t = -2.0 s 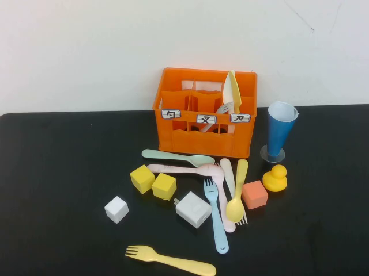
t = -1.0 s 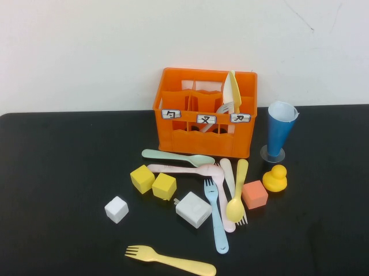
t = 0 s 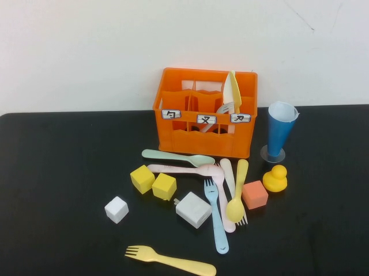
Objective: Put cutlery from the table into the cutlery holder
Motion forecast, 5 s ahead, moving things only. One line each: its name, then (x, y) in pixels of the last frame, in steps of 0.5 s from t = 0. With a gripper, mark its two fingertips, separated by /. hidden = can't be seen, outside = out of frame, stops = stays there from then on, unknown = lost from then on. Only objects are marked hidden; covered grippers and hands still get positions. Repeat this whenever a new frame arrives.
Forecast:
yellow plastic fork: (171, 261) (171, 261) (171, 261) (171, 261) (170, 259) (169, 257) (168, 255) (145, 226) (123, 162) (178, 75) (224, 57)
robot's right gripper: outside outside (308, 214)/(308, 214) (223, 248)/(222, 230) (170, 255)/(172, 229) (167, 268)/(170, 249) (164, 259)/(166, 250) (141, 234)/(144, 228) (112, 166)/(118, 161) (177, 78)/(184, 75) (221, 61)/(227, 59)

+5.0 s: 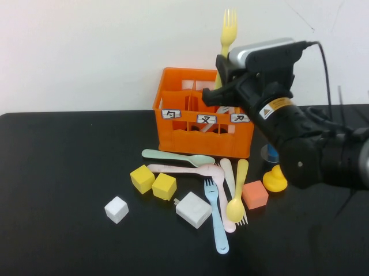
yellow plastic fork: (224, 57) (206, 66) (205, 69) (204, 78) (203, 103) (200, 107) stops
yellow plastic spoon: (238, 191) (238, 191) (238, 191) (238, 191) (238, 191) (238, 191) (238, 191) (238, 191) (238, 191) (238, 192) (234, 200)
pink plastic fork: (223, 197) (223, 197) (223, 197) (223, 197) (223, 197) (223, 197) (223, 197) (223, 197) (223, 197) (221, 198) (215, 202)
blue plastic fork: (216, 216) (216, 216) (216, 216) (216, 216) (216, 216) (216, 216) (216, 216) (216, 216) (216, 216) (216, 217) (212, 222)
white plastic fork: (234, 191) (234, 191) (234, 191) (234, 191) (234, 191) (234, 191) (234, 191) (234, 191) (234, 191) (233, 192) (230, 198)
orange cube: (254, 194) (254, 194) (254, 194) (254, 194) (254, 194) (254, 194) (255, 194) (257, 193) (260, 192) (262, 190) (259, 192)
robot's right gripper: (221, 61)/(227, 59) (204, 65)/(210, 64) (203, 68)/(209, 67) (202, 72)/(209, 69) (197, 72)/(211, 68) (212, 117)/(224, 106) (221, 193)/(233, 188) (219, 196)/(232, 192) (229, 194)/(245, 192) (226, 188)/(242, 184) (223, 203)/(238, 198)

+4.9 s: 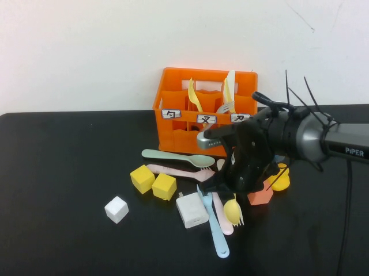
yellow plastic spoon: (234, 194) (232, 225) (233, 223) (235, 221) (232, 210) (213, 165) (194, 127) (178, 99) (166, 79) (169, 94) (171, 106)
pink plastic spoon: (182, 173) (178, 178) (177, 180) (177, 181) stops
pink plastic fork: (217, 200) (210, 209) stops
blue plastic fork: (213, 221) (206, 226) stops
white plastic fork: (230, 193) (228, 219) (228, 220) (227, 222) stops
white USB charger: (191, 210) (185, 213) (184, 213) stops
robot's right gripper: (221, 199)/(237, 194) (227, 228)/(235, 222) (218, 219)/(230, 209) (225, 210)/(237, 200) (226, 215)/(236, 206) (205, 192)/(211, 189) (184, 98)/(192, 94) (165, 51)/(172, 47) (159, 72)/(169, 68) (159, 51)/(171, 45) (289, 92)/(295, 86)

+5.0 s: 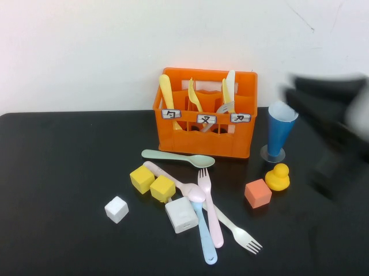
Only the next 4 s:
robot's right gripper: (289, 92)/(295, 86) outside outside outside outside outside outside stops

